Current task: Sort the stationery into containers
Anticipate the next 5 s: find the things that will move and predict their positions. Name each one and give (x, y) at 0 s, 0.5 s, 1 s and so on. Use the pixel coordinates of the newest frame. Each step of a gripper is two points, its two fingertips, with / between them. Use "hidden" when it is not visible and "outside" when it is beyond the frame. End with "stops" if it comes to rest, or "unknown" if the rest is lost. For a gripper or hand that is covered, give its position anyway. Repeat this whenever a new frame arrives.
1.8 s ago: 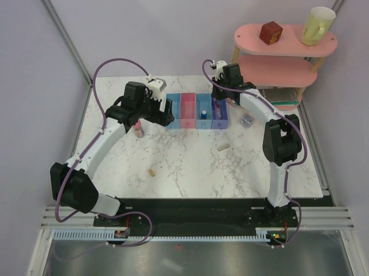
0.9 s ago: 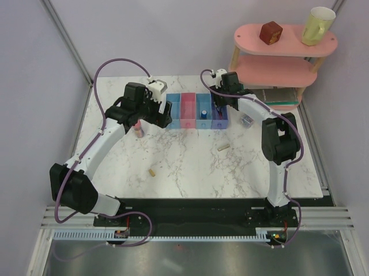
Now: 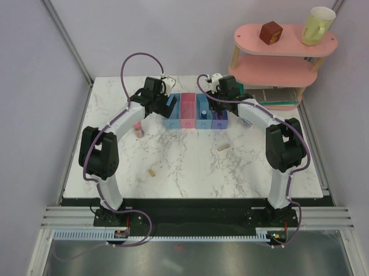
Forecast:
four-compartment pastel organizer: (197, 110) (197, 110) (195, 116) (193, 123) (193, 125) stops
red pen: (220, 110) hidden hidden hidden hidden hidden hidden (218, 126) stops
small blue bottle: (204, 114) (204, 114) (202, 119) (202, 124) (201, 128) stops
robot's left gripper: (154, 104)/(170, 112) (155, 106)/(170, 115) (156, 107)/(170, 117) (156, 117)/(170, 128) (154, 112)/(167, 123) (155, 108)/(167, 120) (153, 98)/(167, 111) (147, 93)/(163, 108) (144, 100)/(160, 115) stops
robot's right gripper: (210, 108)/(217, 105) (209, 113)/(215, 110) (207, 119)/(212, 116) (205, 126)/(211, 123) (205, 132)/(210, 128) (204, 134)/(210, 130) (202, 126)/(215, 114) (238, 115)/(251, 101) (246, 125)/(256, 111) (245, 130)/(254, 117) (246, 127)/(251, 119)

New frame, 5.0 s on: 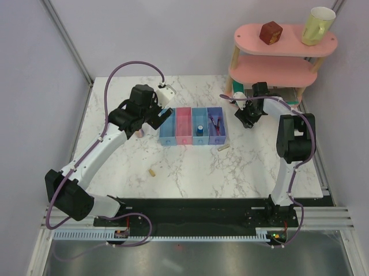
robot's left gripper: (144, 102)/(159, 117) (162, 105)/(175, 122) (197, 108)/(203, 119) (214, 98)/(215, 107) (221, 101)/(223, 110) (222, 103)/(223, 113) (220, 108)/(220, 119) (224, 108)/(224, 120) (226, 111)/(226, 119) (226, 114)/(227, 122) (216, 111)/(220, 119)
robot's right gripper: (245, 127)/(251, 118) (250, 130)/(256, 120) (253, 123)/(261, 110) (245, 122)/(252, 108) (227, 123)/(233, 108) (227, 122)/(233, 107) (227, 123)/(233, 109) (227, 123)/(233, 108) (226, 122)/(232, 107) (225, 124)/(234, 102) (232, 126)/(243, 104)

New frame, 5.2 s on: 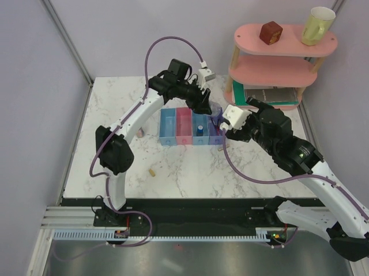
clear tub of paper clips: (214, 109) hidden hidden hidden hidden (199, 120) stops
robot's left gripper: (206, 105)/(212, 113) (193, 98)/(198, 108) (196, 106)/(198, 117) (197, 110)/(197, 121) (197, 110)/(198, 122) (197, 105)/(198, 121) (177, 97)/(183, 114) (138, 97)/(149, 111) (132, 110)/(143, 123) (131, 120)/(141, 132) (133, 122)/(138, 129)
robot's right gripper: (238, 123)/(251, 101) (240, 124)/(253, 104) (242, 125)/(256, 106) (243, 125)/(257, 106) (243, 126)/(257, 106) (243, 126)/(258, 107) (239, 141)/(249, 121) (237, 144)/(247, 124) (238, 142)/(248, 122) stops

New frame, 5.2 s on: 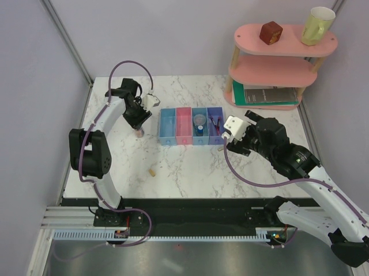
pink-capped bottle: (137, 128) (160, 111) (183, 106) (184, 113) stops
robot's left gripper: (133, 122)/(139, 129) (154, 98)/(159, 107) (178, 101)/(182, 110) (180, 105)/(183, 114) (182, 105)/(185, 114) (182, 106)/(185, 116) (181, 104)/(187, 117) (172, 94)/(179, 111) (145, 158)/(147, 173) (150, 163)/(148, 178) (154, 165)/(152, 174)
robot's right gripper: (237, 139)/(249, 119) (238, 137)/(251, 117) (241, 135)/(255, 115) (241, 137)/(255, 117) (241, 137)/(255, 117) (241, 138)/(255, 118) (242, 138)/(256, 118) (241, 142)/(254, 123) (235, 156)/(246, 137) (235, 153)/(246, 134) (235, 153)/(247, 134)

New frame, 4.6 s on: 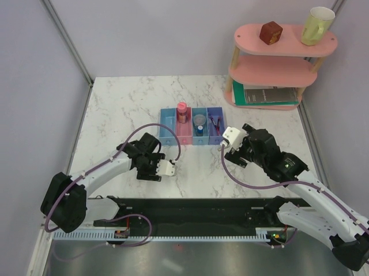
robot's left gripper: (151, 163)/(148, 177) (154, 166)/(152, 174) (155, 168)/(155, 168) (165, 130)/(165, 130) (164, 120)/(164, 120) (163, 118)/(163, 118) (163, 115)/(163, 115) (164, 115)/(164, 115) (164, 114)/(164, 114) (164, 113)/(164, 113) (164, 118)/(164, 118)
robot's right gripper: (235, 153)/(247, 134) (235, 153)/(247, 134) (239, 161)/(251, 144) (233, 160)/(242, 143) (228, 160)/(233, 143) (228, 150)/(235, 136) (227, 155)/(233, 142) (225, 151)/(231, 140) (224, 149)/(225, 145) (225, 153)/(227, 150) (223, 154)/(224, 152)

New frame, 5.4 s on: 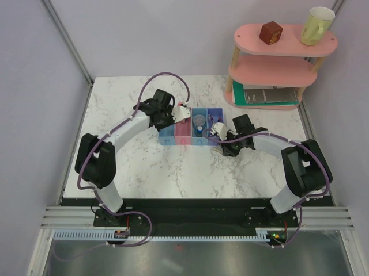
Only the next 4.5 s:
long beige eraser: (219, 151) (221, 150) hidden hidden hidden hidden hidden (171, 125) stops
robot's left gripper: (164, 124)/(164, 124) (162, 119)/(166, 132) (150, 100)/(161, 117) (124, 104)/(142, 119) (122, 106)/(140, 120) (123, 107)/(141, 121) (123, 107)/(142, 121) (124, 107)/(143, 121) (127, 113)/(145, 128) (126, 116)/(144, 130)
robot's right gripper: (224, 154)/(224, 153) (226, 152)/(226, 151) (225, 142)/(226, 140) (198, 121)/(198, 120) (178, 123)/(178, 122) (169, 125)/(170, 124) (170, 131)/(173, 121) (178, 114)/(187, 95) (233, 126)/(251, 108) (236, 131)/(254, 113)

